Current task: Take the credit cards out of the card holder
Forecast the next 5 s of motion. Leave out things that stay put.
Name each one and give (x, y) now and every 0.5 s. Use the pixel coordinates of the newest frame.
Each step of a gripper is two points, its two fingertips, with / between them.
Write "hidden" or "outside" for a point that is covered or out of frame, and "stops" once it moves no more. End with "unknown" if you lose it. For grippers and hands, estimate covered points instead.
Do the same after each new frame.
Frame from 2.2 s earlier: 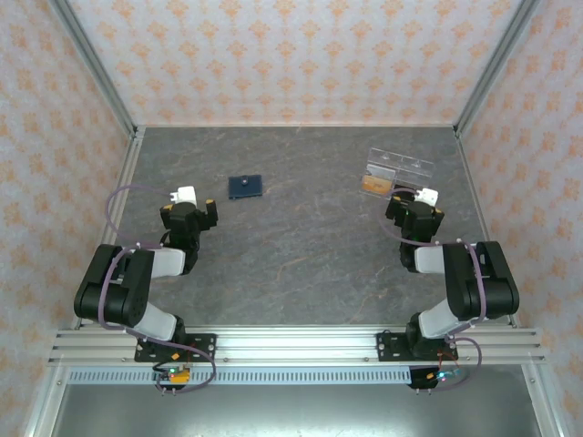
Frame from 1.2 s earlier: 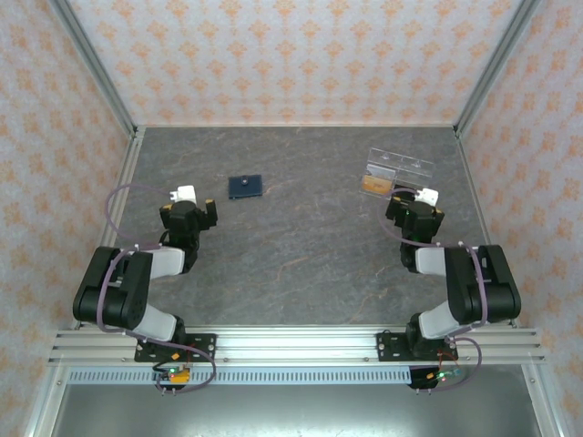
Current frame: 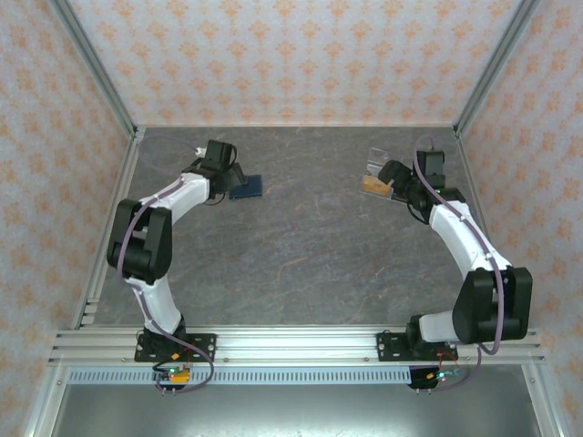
dark blue card holder: (245, 187) (245, 187) (261, 193) (281, 212) (299, 229) (298, 229) (293, 235) (291, 238) (292, 237) stops
robot's left gripper: (214, 184)/(235, 175) (225, 184)/(236, 181) (239, 185)/(246, 184) (281, 210)/(291, 212) (252, 209)/(275, 208) (231, 229)/(259, 220) (241, 234)/(263, 223) (261, 232)/(274, 223) (269, 238)/(280, 231) (280, 237)/(288, 231) (285, 229)/(287, 228)
robot's right gripper: (388, 172)/(414, 190) (376, 181)/(401, 196) (373, 180)/(398, 195) (365, 190)/(386, 201) (316, 214)/(331, 217) (304, 222)/(314, 223) (302, 235)/(309, 237) (303, 237)/(309, 238) (304, 239)/(310, 240) (304, 239)/(310, 240) (303, 224)/(316, 227)

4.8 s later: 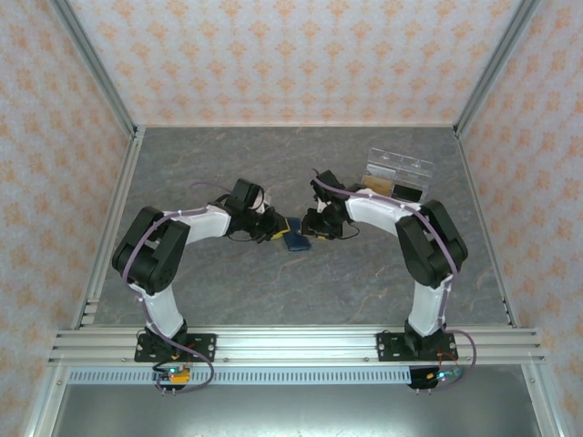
dark blue card holder: (296, 234) (295, 234) (296, 234) (297, 235) (296, 234) (287, 238) (283, 236) (281, 233) (280, 231) (278, 229) (276, 228)
robot's left gripper: (285, 232)/(288, 230) (286, 230)/(287, 228) (287, 230)/(289, 229) (287, 230)/(288, 229) (287, 230)/(288, 229) (275, 233)/(290, 226) (255, 225)/(282, 215) (237, 226)/(264, 212) (208, 226)/(236, 210) (215, 224)/(238, 213) (246, 223)/(259, 217)
robot's right gripper: (306, 234)/(317, 236) (296, 225)/(307, 228) (294, 231)/(306, 234) (299, 231)/(309, 233) (313, 231)/(320, 232) (307, 231)/(315, 232) (302, 229)/(313, 231) (299, 227)/(300, 227) (280, 212)/(280, 212) (285, 209)/(286, 209) (310, 214)/(310, 214)

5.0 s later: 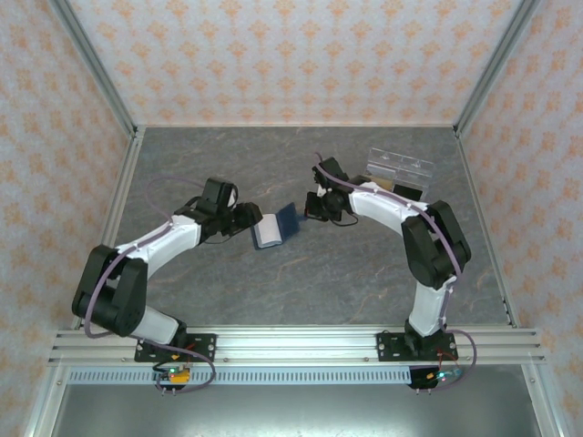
dark blue card holder: (276, 228) (282, 228) (282, 229) (282, 229) (287, 228) (290, 228) (290, 228) (291, 228) (294, 228) stops
robot's left gripper: (247, 223)/(259, 217) (292, 214)/(294, 213) (291, 226)/(291, 226) (291, 226)/(291, 226) (290, 217)/(291, 216) (264, 219)/(280, 213) (269, 227)/(283, 221) (279, 225)/(290, 220) (292, 217)/(303, 210) (296, 216)/(306, 210) (292, 214)/(301, 208)
robot's right gripper: (310, 214)/(310, 215) (315, 218)/(317, 218) (314, 215)/(323, 217) (303, 222)/(305, 223) (304, 228)/(306, 228) (306, 229)/(307, 229) (306, 229)/(307, 229) (305, 228)/(306, 229) (305, 228)/(306, 229) (319, 221)/(322, 222) (309, 222)/(313, 223)

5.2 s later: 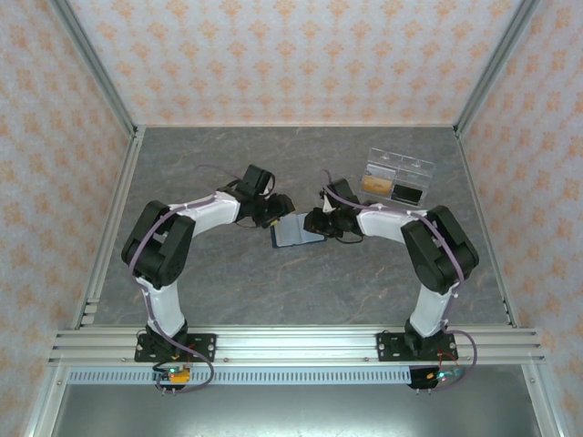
robot's left gripper: (280, 219)/(292, 211) (275, 223)/(289, 215) (279, 223)/(292, 216) (275, 225)/(289, 218) (278, 226)/(289, 220) (277, 226)/(290, 220) (281, 225)/(293, 219) (286, 223)/(295, 218) (297, 220)/(300, 219) (284, 226)/(285, 226) (294, 224)/(304, 220)
robot's right gripper: (306, 226)/(313, 228) (306, 225)/(315, 228) (305, 225)/(314, 227) (305, 225)/(314, 227) (305, 224)/(314, 227) (305, 224)/(314, 227) (305, 224)/(314, 227) (306, 223)/(314, 226) (306, 223)/(314, 225) (308, 227)/(316, 229) (315, 218)/(323, 220)

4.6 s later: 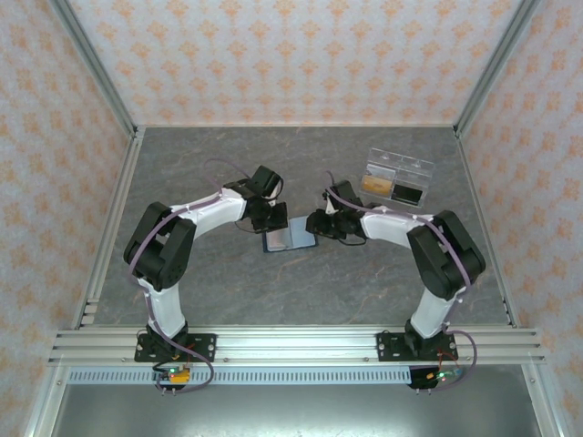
black credit card: hidden (300, 234) (300, 234) (302, 232) (304, 231) (304, 230) (303, 230) (302, 230) (301, 230) (297, 229) (289, 229)
robot's left gripper: (283, 227)/(284, 227) (296, 224)/(307, 220) (289, 227)/(296, 224) (286, 229)/(292, 227) (285, 231)/(288, 229) (285, 232)/(288, 230) (288, 230)/(292, 228) (290, 228)/(293, 226) (290, 228)/(293, 226) (289, 228)/(290, 227) (285, 229)/(285, 228)
robot's right gripper: (309, 227)/(317, 229) (317, 218)/(325, 220) (308, 220)/(316, 221) (302, 230)/(309, 230) (306, 228)/(314, 229) (308, 226)/(315, 227) (307, 227)/(312, 227) stops

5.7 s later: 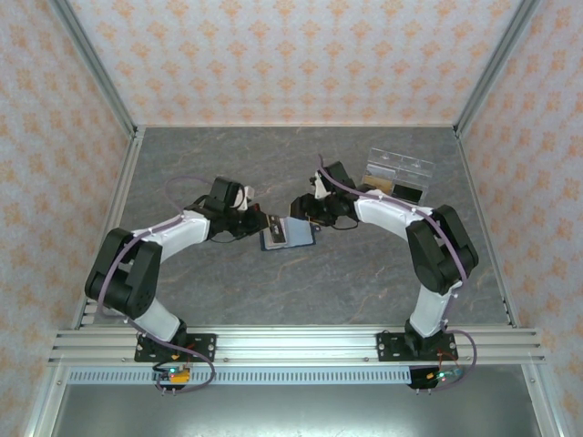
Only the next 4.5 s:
black credit card: (277, 229) (279, 221) (284, 211) (308, 205) (366, 195) (403, 190) (405, 192) (405, 193) (402, 195) (394, 199)
robot's left gripper: (268, 225)/(268, 225) (270, 217)/(270, 217) (276, 206)/(276, 206) (267, 211)/(272, 207) (229, 215)/(255, 205) (221, 212)/(251, 204) stops
robot's right gripper: (292, 215)/(306, 218) (281, 209)/(296, 217) (280, 206)/(288, 213) (288, 206)/(288, 206) (354, 175)/(354, 175) (402, 181)/(402, 181) (405, 188)/(405, 188) (406, 192)/(406, 192) (402, 193)/(402, 193) (392, 195)/(392, 195)

